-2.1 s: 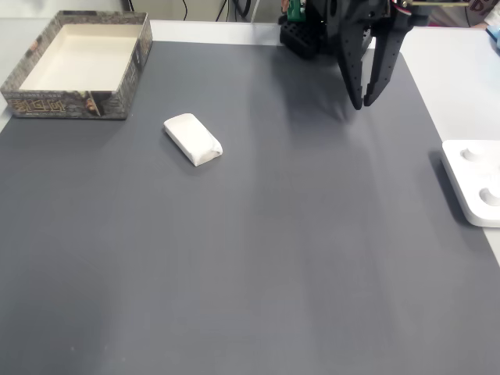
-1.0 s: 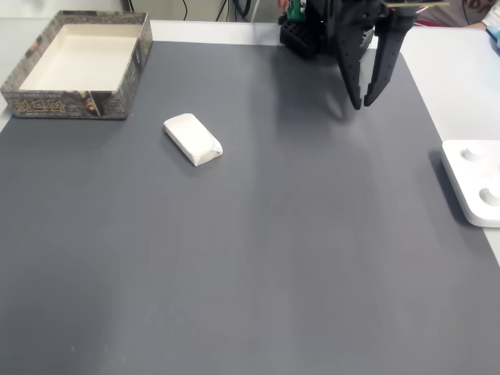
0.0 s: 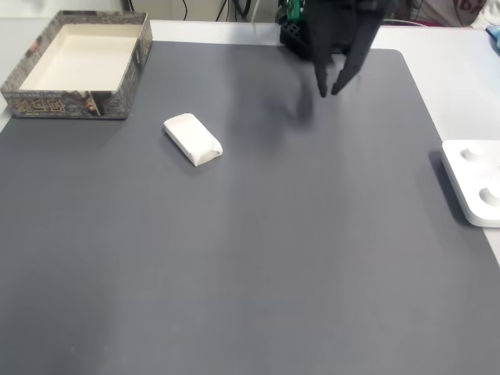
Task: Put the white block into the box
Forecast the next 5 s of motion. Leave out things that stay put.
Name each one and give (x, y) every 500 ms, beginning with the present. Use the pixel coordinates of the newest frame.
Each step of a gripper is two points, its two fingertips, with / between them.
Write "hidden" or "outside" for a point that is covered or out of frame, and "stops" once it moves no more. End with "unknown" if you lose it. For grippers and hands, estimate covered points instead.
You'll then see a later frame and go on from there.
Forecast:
black robot gripper: (323, 97)/(334, 95) (264, 89)/(274, 88) (215, 103)/(224, 103) (190, 108)/(199, 108) (183, 111)/(192, 110) (179, 113)/(189, 111) (170, 117)/(179, 113) (171, 122)/(180, 117) (175, 119)/(184, 115) (174, 120)/(189, 113) (169, 129)/(195, 117)

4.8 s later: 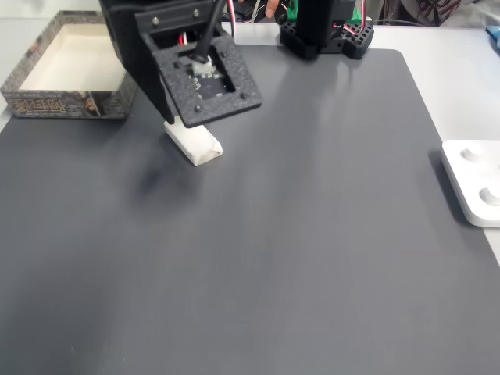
white block: (193, 139) (193, 139) (193, 139) (193, 139) hidden hidden (190, 141) (193, 117) (182, 67) (155, 39) (126, 23)
black robot gripper: (172, 124)/(192, 115) (165, 135)/(199, 120) (159, 146)/(205, 126) (155, 154)/(211, 131) (156, 158)/(212, 136) (159, 159)/(210, 140) (171, 155)/(205, 142) (177, 130)/(207, 120) (162, 76)/(201, 69) (136, 44)/(174, 44) (107, 21)/(142, 31)

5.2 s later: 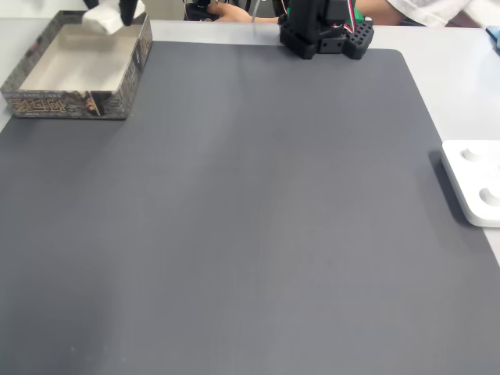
white block: (112, 15) (81, 21) (77, 36) (80, 59) (80, 65) (81, 67) (85, 71) stops
black robot gripper: (93, 11)/(127, 25) (66, 17)/(100, 28) (60, 34)/(95, 43) (65, 59)/(98, 65) (64, 65)/(99, 70) (63, 69)/(105, 73) (56, 66)/(122, 64) (31, 21)/(117, 25) outside outside outside

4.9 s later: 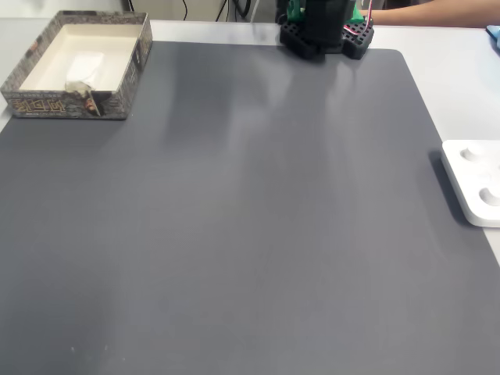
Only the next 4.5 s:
black robot gripper: outside (342, 50)/(351, 48) (349, 73)/(358, 71) (352, 94)/(362, 91) (353, 105)/(362, 101) stops

